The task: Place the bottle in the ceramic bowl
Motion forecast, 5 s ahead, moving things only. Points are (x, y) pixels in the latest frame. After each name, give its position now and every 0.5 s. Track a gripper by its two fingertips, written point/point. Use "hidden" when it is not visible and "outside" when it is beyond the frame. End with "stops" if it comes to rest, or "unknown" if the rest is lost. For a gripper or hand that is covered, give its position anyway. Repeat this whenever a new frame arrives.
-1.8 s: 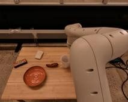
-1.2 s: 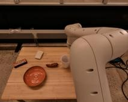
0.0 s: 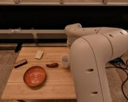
robot's right gripper: (68, 58)/(70, 48) (68, 58)/(70, 48) (65, 59)/(69, 48) (66, 64)/(71, 52) (68, 71)/(75, 59) (67, 76)/(74, 65) (67, 78)/(75, 69) (70, 80)/(80, 72) (72, 81)/(82, 74) (73, 81)/(83, 75) (76, 80)/(81, 77)

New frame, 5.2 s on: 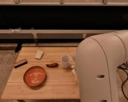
white plastic bottle: (78, 76) (81, 73) (79, 68) (70, 65) (61, 61) (51, 59) (44, 60) (39, 62) (37, 64) (35, 67) (34, 70)
robot's right gripper: (78, 79)/(80, 78) (82, 77)/(83, 76) (79, 71)/(80, 71) (70, 66)/(71, 66) (63, 64)/(63, 63) (54, 62)/(54, 61) (47, 63)/(47, 63) (42, 66)/(43, 65) (40, 66)/(41, 66) (40, 67)/(41, 66) (38, 73)/(38, 72)

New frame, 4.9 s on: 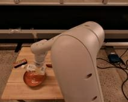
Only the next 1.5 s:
white plastic bottle: (35, 69) (33, 73) (33, 75) (33, 75)
robot's right gripper: (38, 72)/(38, 71) (36, 79)/(37, 73) (35, 81)/(38, 72) (35, 79)/(38, 70)

